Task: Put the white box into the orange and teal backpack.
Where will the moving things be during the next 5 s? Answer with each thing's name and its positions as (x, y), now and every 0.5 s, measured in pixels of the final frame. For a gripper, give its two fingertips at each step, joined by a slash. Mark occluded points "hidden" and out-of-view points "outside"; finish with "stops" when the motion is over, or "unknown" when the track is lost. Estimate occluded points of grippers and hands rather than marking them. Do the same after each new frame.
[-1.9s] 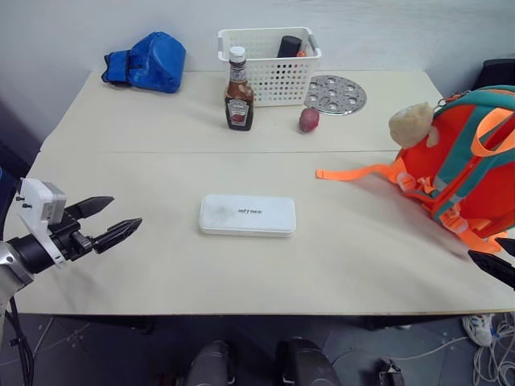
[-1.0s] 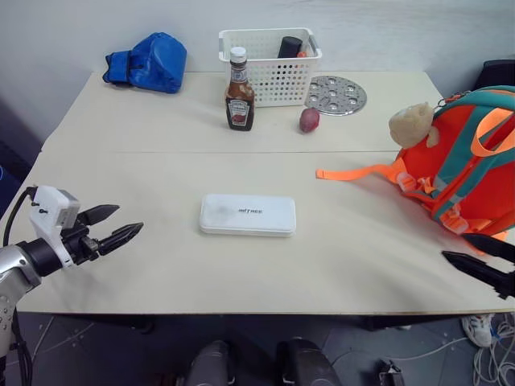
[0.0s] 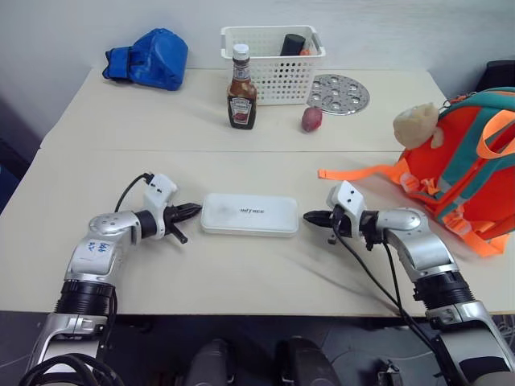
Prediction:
white flat box: (249, 215) (265, 229) (273, 234) (274, 234) (274, 234) (277, 228) (280, 224) (269, 216) (254, 192) (242, 174) (216, 162)
orange and teal backpack: (471, 163) (471, 163) (471, 163) (471, 163) (471, 163) (471, 163) (471, 163) (471, 163) (471, 163) (467, 160) (454, 158)
beige plush zipper charm: (413, 125) (413, 125) (413, 125) (413, 125) (413, 125) (413, 125) (413, 125) (413, 125) (413, 125) (412, 115) (385, 117)
left gripper: (200, 206)/(202, 207) (215, 219)/(217, 222) (205, 224)/(211, 230) (209, 227)/(214, 227) (226, 228)/(233, 223) (252, 226)/(260, 220) (249, 221)/(257, 218) (229, 216)/(237, 215) (213, 197)/(222, 200) (203, 182)/(212, 187) (183, 169)/(192, 174)
right gripper: (303, 216)/(305, 215) (316, 232)/(318, 231) (331, 234)/(333, 233) (329, 233)/(332, 232) (326, 237)/(328, 235) (325, 242)/(327, 240) (324, 248)/(327, 244) (351, 241)/(353, 238) (411, 200)/(416, 199) (412, 168)/(424, 168) (385, 177)/(401, 175)

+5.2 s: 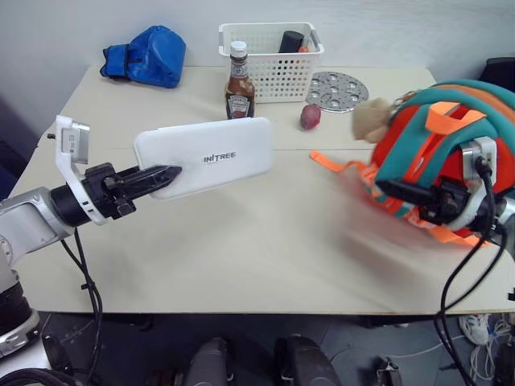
white flat box: (204, 157) (181, 154) (234, 191) (243, 173) (254, 168) (265, 163) (285, 166) (286, 159) (300, 169) (308, 174) (345, 180)
orange and teal backpack: (447, 157) (390, 190) (389, 207) (393, 211) (395, 212) (397, 212) (410, 213) (406, 209) (405, 205) stops
beige plush zipper charm: (371, 121) (287, 176) (285, 196) (315, 222) (308, 217) (301, 211) (315, 209) (319, 210) (320, 201) (317, 201) (311, 205)
left gripper: (173, 164)/(182, 169) (150, 158)/(160, 165) (200, 188)/(206, 199) (196, 164)/(204, 181) (212, 157)/(219, 176) (227, 150)/(233, 170) (249, 155)/(256, 175) (250, 142)/(257, 164) (265, 158)/(272, 175) (274, 166)/(280, 184) (315, 173)/(318, 193)
right gripper: (375, 183)/(393, 180) (368, 258)/(386, 235) (371, 282)/(386, 254) (369, 287)/(386, 258) (369, 288)/(387, 259) (369, 289)/(387, 261) (374, 290)/(393, 262) (373, 282)/(389, 255) (373, 275)/(389, 248) (371, 273)/(388, 246) (365, 275)/(382, 248)

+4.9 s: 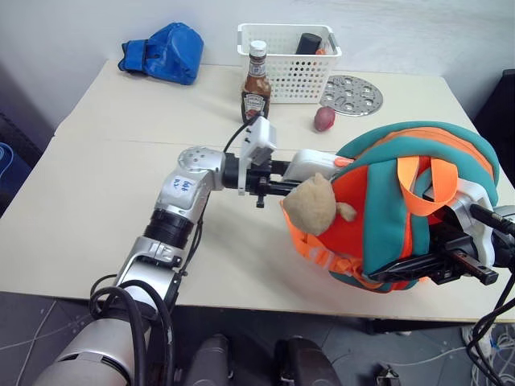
white flat box: (341, 179) (359, 185) hidden hidden hidden hidden hidden hidden hidden hidden hidden
orange and teal backpack: (404, 205) (398, 200) (394, 193) (391, 191) (391, 191) (390, 191) (391, 190) (389, 191) (386, 193) (380, 192) (370, 188)
beige plush zipper charm: (311, 205) (311, 207) (315, 193) (315, 184) (308, 185) (301, 186) (299, 172) (298, 170) (294, 172) (277, 178) (256, 201)
left gripper: (311, 172)/(315, 191) (331, 177)/(326, 199) (303, 163)/(301, 196) (293, 145)/(293, 180) (303, 150)/(302, 175) (313, 154)/(311, 171) (274, 143)/(277, 179) (285, 145)/(290, 183) (296, 160)/(294, 181) (277, 170)/(272, 185) (256, 195)/(248, 207)
right gripper: (367, 277)/(385, 250) (355, 266)/(373, 242) (349, 255)/(368, 233) (345, 250)/(365, 229) (344, 251)/(363, 230) (342, 251)/(362, 230) (339, 247)/(359, 227) (337, 249)/(357, 230) (335, 254)/(355, 235) (337, 251)/(358, 232) (341, 242)/(363, 224)

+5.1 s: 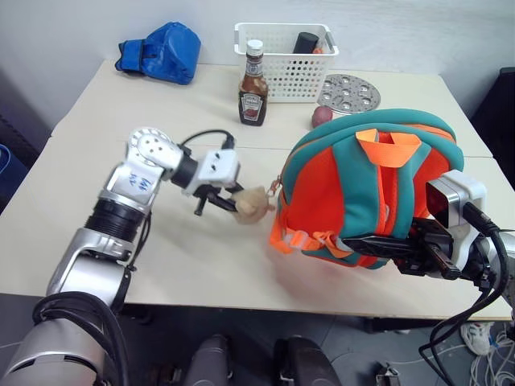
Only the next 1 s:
beige plush zipper charm: (252, 205) (260, 208) (265, 211)
left gripper: (252, 199)/(244, 211) (257, 201)/(251, 214) (208, 179)/(218, 213)
right gripper: (341, 240)/(365, 223) (329, 249)/(351, 234) (385, 263)/(389, 231)

